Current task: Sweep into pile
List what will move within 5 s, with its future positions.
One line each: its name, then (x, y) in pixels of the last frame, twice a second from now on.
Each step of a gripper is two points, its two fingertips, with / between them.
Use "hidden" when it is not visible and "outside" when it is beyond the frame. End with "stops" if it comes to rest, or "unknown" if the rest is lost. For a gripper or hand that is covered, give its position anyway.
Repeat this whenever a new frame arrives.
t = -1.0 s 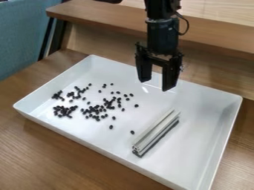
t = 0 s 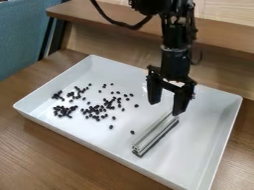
silver aluminum bar: (156, 132) (156, 132) (156, 132) (154, 131) (140, 126) (133, 116) (125, 105) (119, 101) (114, 101) (107, 101) (96, 102)
black beans: (91, 104) (91, 104) (91, 104) (91, 104) (90, 104) (89, 103) (87, 102) (86, 101) (84, 101) (81, 101) (77, 102)
black robot gripper: (154, 104)/(177, 115) (149, 119)/(169, 131) (143, 134)/(160, 147) (141, 135)/(153, 146) (128, 130)/(138, 140) (121, 119)/(129, 129) (114, 108)/(121, 117) (108, 103)/(116, 113) (103, 104)/(113, 113) (97, 105)/(108, 113) (85, 106)/(96, 114)

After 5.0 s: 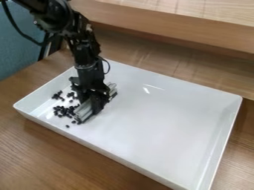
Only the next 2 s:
silver aluminum bar: (96, 102) (89, 100) (79, 98) (71, 100) (71, 100)
black beans: (77, 102) (73, 102) (68, 102) (62, 103) (61, 103)
black robot gripper: (85, 106)/(96, 114) (78, 104)/(89, 111) (67, 102)/(79, 109) (59, 103)/(75, 110) (66, 96)/(85, 103)

